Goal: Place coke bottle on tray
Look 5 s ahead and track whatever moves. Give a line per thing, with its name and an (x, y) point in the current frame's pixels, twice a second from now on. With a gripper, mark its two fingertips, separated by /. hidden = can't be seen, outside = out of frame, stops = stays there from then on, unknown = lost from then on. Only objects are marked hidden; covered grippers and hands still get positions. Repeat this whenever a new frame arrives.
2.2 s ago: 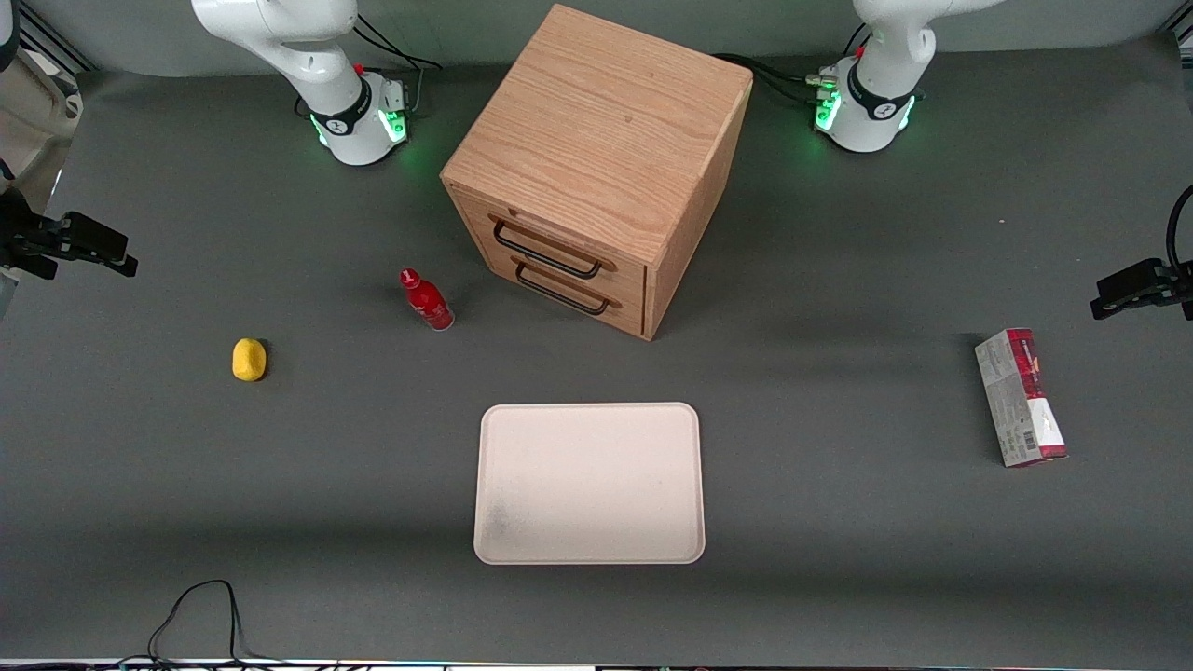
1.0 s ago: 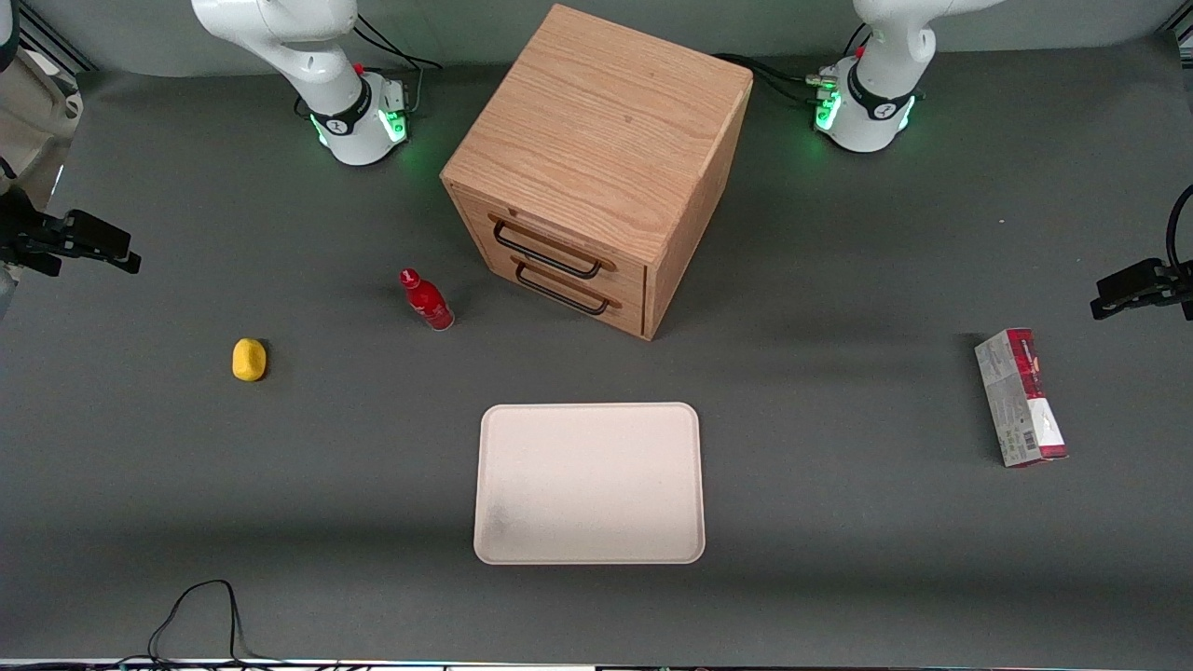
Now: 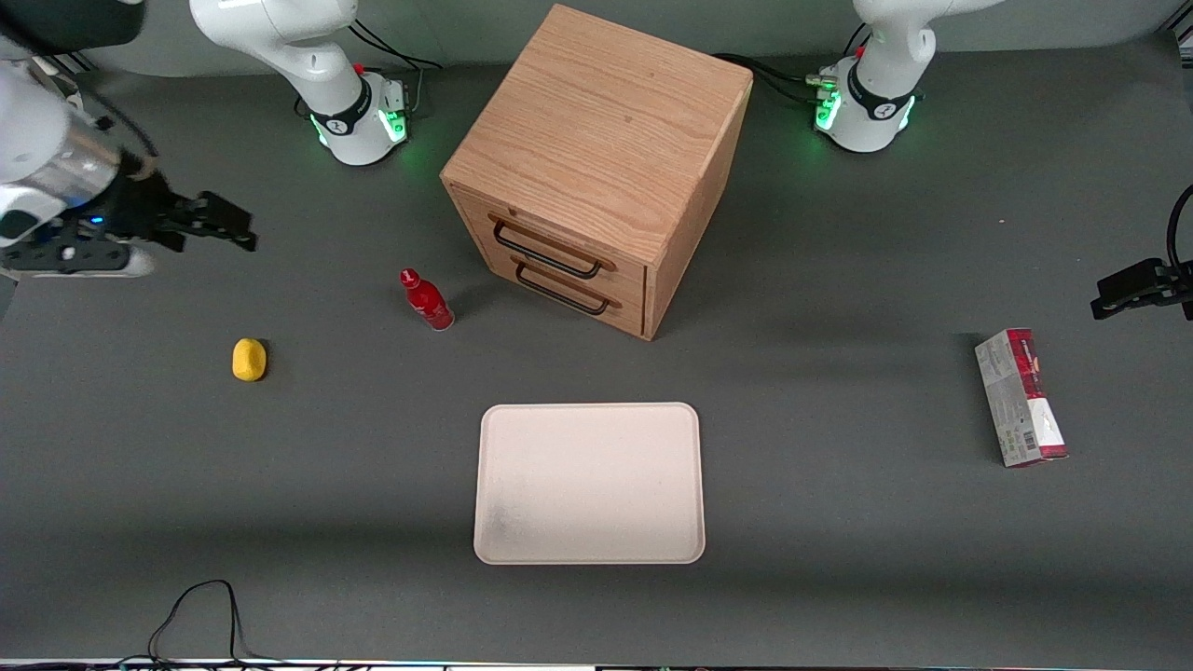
gripper: (184, 246)/(250, 245) (280, 220)/(345, 220) (326, 198)/(390, 192) (342, 228)/(401, 224) (362, 263)/(416, 261) (378, 285)/(430, 284) (383, 282)/(433, 281) (386, 279)/(437, 278) (392, 282)/(433, 281) (405, 284)/(422, 284) (400, 285)/(418, 285)

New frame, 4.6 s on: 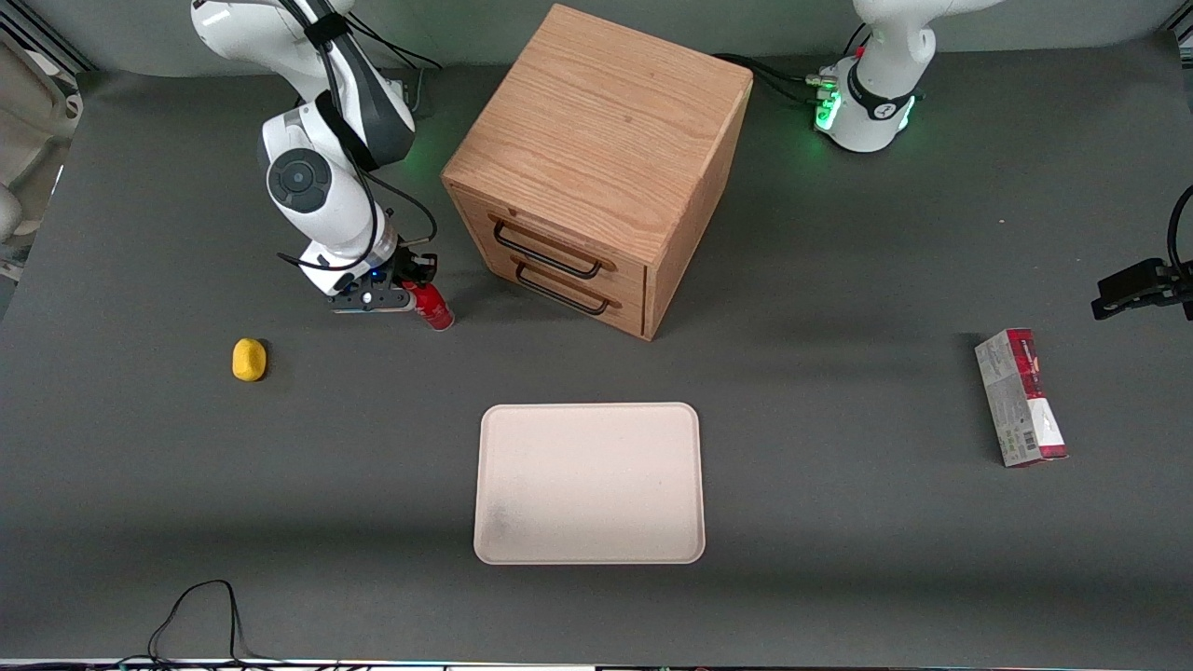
red coke bottle: (427, 300) (412, 296) (393, 282) (370, 262) (393, 317) (426, 383) (453, 419) (479, 454) (493, 472) stops
gripper: (405, 284)/(422, 284) (394, 282)/(412, 282) (360, 255)/(379, 255) (334, 227)/(356, 227) (350, 291)/(372, 291) (407, 371)/(429, 371) (439, 418)/(461, 418) (451, 436)/(472, 435) (468, 453)/(487, 453) (471, 463)/(490, 462) (472, 462)/(491, 462)

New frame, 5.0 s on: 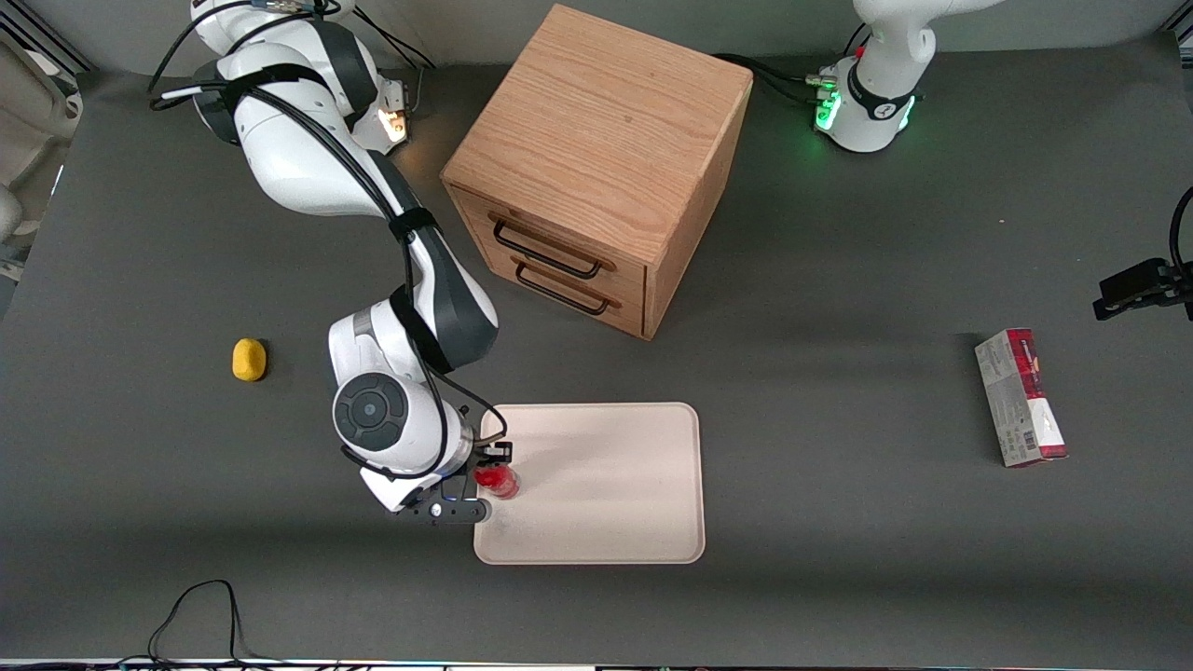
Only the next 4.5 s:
gripper: (471, 462)/(491, 462) (452, 463)/(508, 462) (436, 431)/(496, 430) (372, 341)/(442, 339) (296, 265)/(372, 263) (141, 259)/(214, 255) (91, 249)/(165, 244) (91, 249)/(163, 243) (75, 251)/(148, 246) (71, 246)/(146, 242)

